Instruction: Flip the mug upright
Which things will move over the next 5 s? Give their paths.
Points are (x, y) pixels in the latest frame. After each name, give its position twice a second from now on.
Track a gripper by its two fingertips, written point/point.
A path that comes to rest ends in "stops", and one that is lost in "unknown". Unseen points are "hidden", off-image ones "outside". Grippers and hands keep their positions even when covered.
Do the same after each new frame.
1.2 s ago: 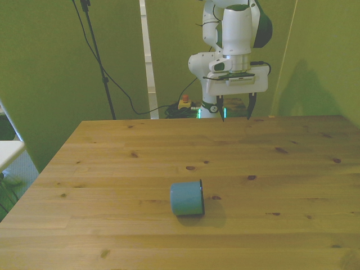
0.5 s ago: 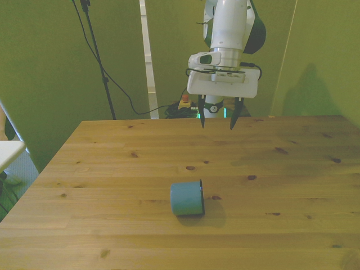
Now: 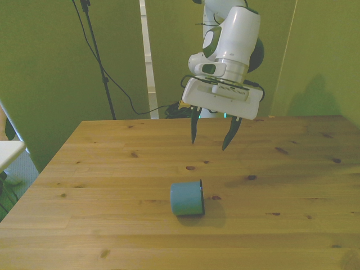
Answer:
blue enamel mug: (187, 198) (187, 198) (187, 198) (187, 198) (187, 198) (187, 198) (186, 198) (202, 184) (221, 167) (237, 154) (240, 162)
gripper: (194, 141)/(222, 147) (183, 163)/(211, 177) (179, 171)/(203, 188) (175, 170)/(197, 191) (172, 172)/(193, 195) (174, 175)/(192, 194) (180, 182)/(187, 189) (182, 182)/(182, 182) (202, 141)/(202, 141) (225, 152)/(225, 152) (228, 166)/(228, 166)

